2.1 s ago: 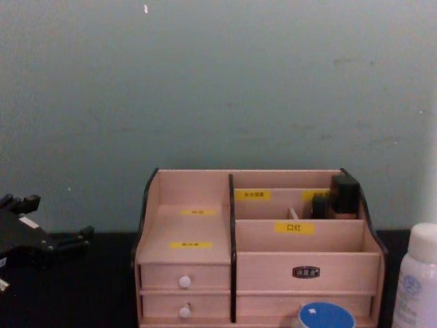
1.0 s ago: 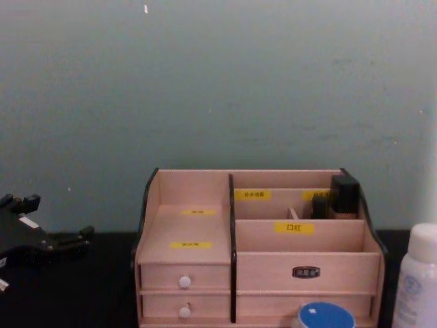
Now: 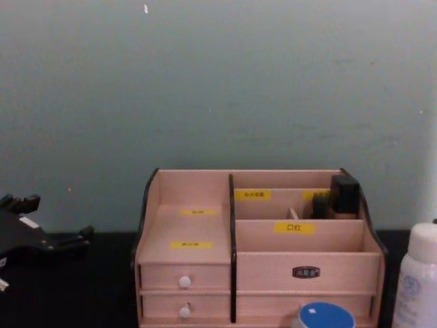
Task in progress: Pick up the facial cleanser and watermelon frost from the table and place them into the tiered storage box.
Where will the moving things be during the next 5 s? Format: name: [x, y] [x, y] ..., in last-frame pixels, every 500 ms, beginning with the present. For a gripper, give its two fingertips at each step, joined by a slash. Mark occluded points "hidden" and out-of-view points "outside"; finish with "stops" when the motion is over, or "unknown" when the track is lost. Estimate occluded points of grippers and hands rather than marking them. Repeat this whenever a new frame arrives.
robot's right gripper: outside outside outside outside outside [427, 306]/outside [417, 304]/outside [406, 300]/outside [404, 301]/outside [405, 300]/outside [412, 294]/outside

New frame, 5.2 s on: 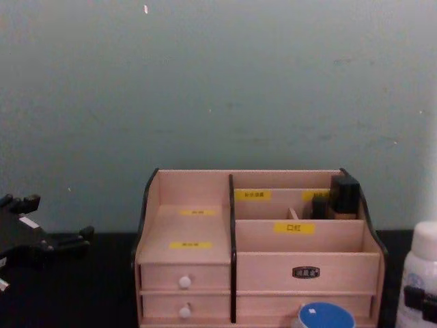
white spray bottle: [423, 288] [426, 276] [429, 265] [429, 242] [410, 222] [379, 212] [357, 198] [346, 179] [328, 167] [315, 157] [304, 147]
robot's right gripper: [413, 294]/outside [413, 293]/outside [418, 275]/outside [423, 235]/outside [402, 219]/[425, 204] [364, 210]/[386, 194] [344, 197]/[365, 183] [334, 176]/[355, 163] [317, 164]/[338, 152] [301, 153]/[323, 143] [292, 144]/[314, 135]

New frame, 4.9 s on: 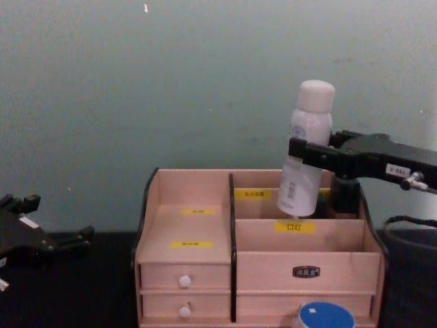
white spray bottle: [307, 148] [296, 144] [284, 149] [276, 154] [270, 163] [269, 170] [269, 172] [271, 187] [270, 198] stops
robot's right gripper: [295, 145]/[317, 136] [283, 143]/[305, 134] [271, 148]/[294, 139] [264, 152]/[287, 142] [256, 161]/[279, 151] [257, 167]/[279, 158] [257, 169]/[279, 159] [255, 169]/[281, 158] [250, 172]/[287, 156] [250, 172]/[287, 156] [258, 157]/[297, 140]

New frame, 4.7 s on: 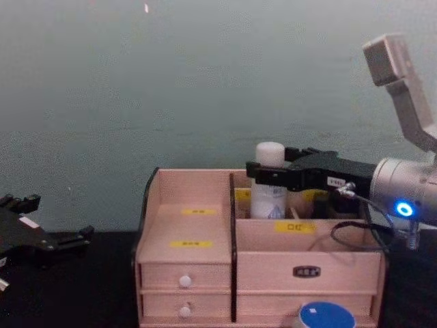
robot's right gripper: [251, 169]/[288, 153] [269, 152]/[309, 133] [308, 160]/[348, 138] [329, 198]/[366, 169] [341, 264]/[374, 228] [340, 314]/[372, 275] outside/[361, 290] outside/[353, 297] outside/[348, 302] outside/[346, 304] outside/[345, 309]

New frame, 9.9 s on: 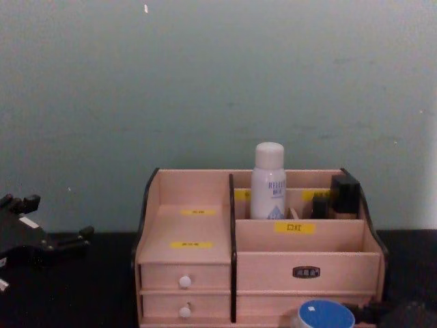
cream jar with blue lid: [322, 327] [321, 320] [320, 313] [297, 297] [273, 279] [248, 256] [225, 240] [209, 228] [198, 218] [197, 216] [195, 215]
robot's right gripper: outside/[343, 313] [321, 325]/[343, 300] [321, 312]/[340, 284] [302, 295]/[321, 266] [273, 279]/[292, 250] [247, 254]/[267, 228] [222, 237]/[243, 213] [202, 222]/[225, 202] [189, 211]/[213, 194] [189, 207]/[213, 192] [188, 207]/[212, 194]

